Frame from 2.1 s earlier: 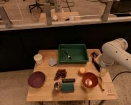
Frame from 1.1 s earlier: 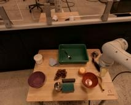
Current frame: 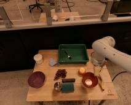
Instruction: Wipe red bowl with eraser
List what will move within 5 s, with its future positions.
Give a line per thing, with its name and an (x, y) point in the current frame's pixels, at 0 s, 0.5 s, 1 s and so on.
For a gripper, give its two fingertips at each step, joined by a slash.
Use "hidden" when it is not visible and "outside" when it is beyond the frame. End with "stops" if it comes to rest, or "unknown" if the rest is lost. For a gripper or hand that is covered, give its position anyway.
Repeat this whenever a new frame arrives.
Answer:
black eraser: (69, 80) (69, 80) (69, 80) (69, 80) (69, 80) (69, 80) (69, 80) (69, 80) (69, 81) (70, 80) (74, 72)
robot's right gripper: (96, 75)/(91, 62) (82, 79)/(76, 66) (76, 86)/(70, 73) (75, 86)/(68, 74) (75, 86)/(68, 74) (76, 86)/(67, 75) (75, 84)/(69, 77) (75, 84)/(69, 77) (73, 83)/(70, 79) (74, 80)/(72, 78) (77, 73)/(76, 70)

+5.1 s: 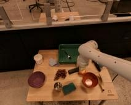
black eraser: (74, 70) (84, 68) (93, 68) (93, 68) (95, 73) (93, 78) (91, 79) (88, 80) (87, 80) (87, 79) (87, 77)
red bowl: (90, 80) (90, 80) (90, 80) (90, 80) (90, 80) (90, 80) (90, 80) (89, 80) (87, 80) stops
robot's right gripper: (79, 72)/(77, 69) (90, 68)/(88, 65) (98, 69)/(96, 66) (98, 69)/(96, 67) (102, 75)/(100, 72) (99, 78)/(97, 75) (98, 79)/(96, 76) (93, 80)/(92, 77) (91, 80)/(89, 77) (93, 79)/(91, 76) (93, 77)/(91, 74)

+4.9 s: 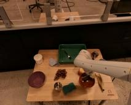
black eraser: (87, 77) (85, 77) (85, 81) (87, 82) (90, 80) (89, 77) (86, 77) (85, 80) (88, 81) (90, 79) (88, 77)
robot's right gripper: (93, 78)/(92, 75) (91, 77)/(90, 74) (91, 80)/(89, 77) (93, 81)/(91, 78) (97, 80)/(95, 77) (96, 76)/(94, 73) (92, 75)/(90, 73) (90, 79)/(89, 76) (94, 81)/(92, 78) (97, 78)/(95, 75) (94, 75)/(93, 72)

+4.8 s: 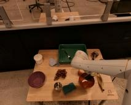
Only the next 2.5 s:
black eraser: (89, 77) (86, 77) (85, 81) (87, 80) (88, 78) (90, 77)
robot's right gripper: (95, 76)/(94, 73) (92, 75)/(90, 73) (91, 80)/(89, 77) (93, 81)/(91, 78) (97, 79)/(95, 75) (96, 77)/(95, 74)

